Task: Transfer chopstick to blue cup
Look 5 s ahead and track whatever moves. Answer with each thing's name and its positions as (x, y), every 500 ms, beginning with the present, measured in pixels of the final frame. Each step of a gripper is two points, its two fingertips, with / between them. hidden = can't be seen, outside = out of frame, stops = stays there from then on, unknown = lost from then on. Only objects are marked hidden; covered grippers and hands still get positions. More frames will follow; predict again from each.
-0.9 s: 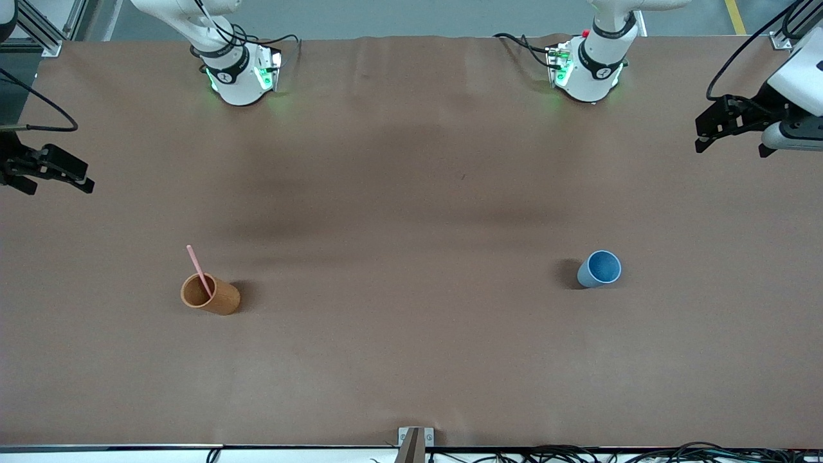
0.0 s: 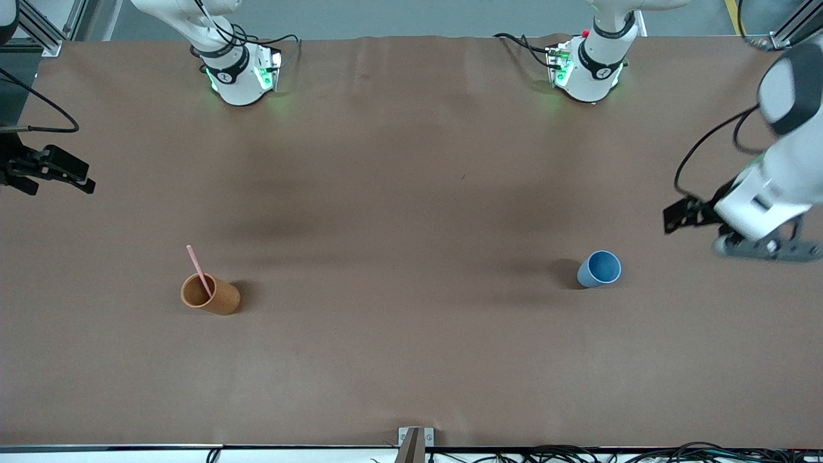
pink chopstick: (202, 275) (202, 275) (202, 275) (202, 275) (202, 275) (202, 276) (202, 277) (193, 272) (172, 255) (165, 225) (224, 214)
blue cup: (599, 269) (599, 269) (599, 269) (599, 269) (600, 271) (572, 261) (521, 244) (461, 234) (406, 230) (397, 228) hidden
robot's left gripper: (669, 229)/(719, 233) (630, 270)/(671, 273) (613, 267)/(644, 270) (609, 270)/(634, 273) (618, 271)/(623, 272) (630, 274)/(632, 274) (567, 245)/(569, 245) (474, 230)/(476, 230) (415, 221)/(417, 221) (407, 220)/(410, 220) (395, 222)/(417, 221)
robot's right gripper: (39, 190)/(91, 189) (63, 217)/(112, 215) (107, 239)/(150, 236) (146, 247)/(183, 244) (165, 250)/(197, 246) (174, 252)/(197, 250) (181, 254)/(193, 253) (181, 254)/(185, 254) (141, 224)/(145, 223) (109, 186)/(114, 186) (200, 179)/(205, 180)

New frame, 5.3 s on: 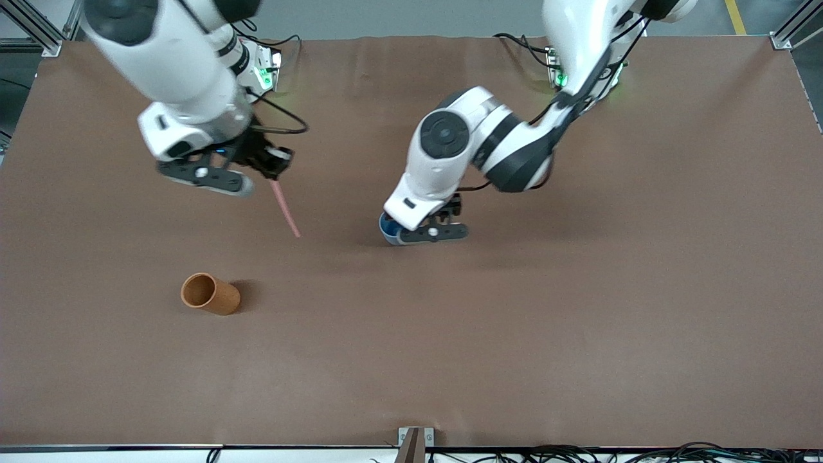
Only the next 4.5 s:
pink chopstick: (285, 207) (369, 190) (401, 190) (397, 201) stops
robot's left gripper: (400, 222)/(439, 219) (567, 231)/(617, 225) (689, 199)/(745, 192) (690, 159)/(750, 156) (691, 147)/(751, 144) (690, 146)/(749, 143) (697, 151)/(756, 147) (704, 149)/(764, 145) stops
robot's right gripper: (271, 174)/(276, 175) (368, 160)/(372, 161) (401, 161)/(405, 163) (399, 175)/(403, 176) (395, 184)/(404, 187) (356, 193)/(394, 205) (221, 195)/(266, 208) (111, 182)/(156, 193) (55, 151)/(102, 159) outside/(48, 128)

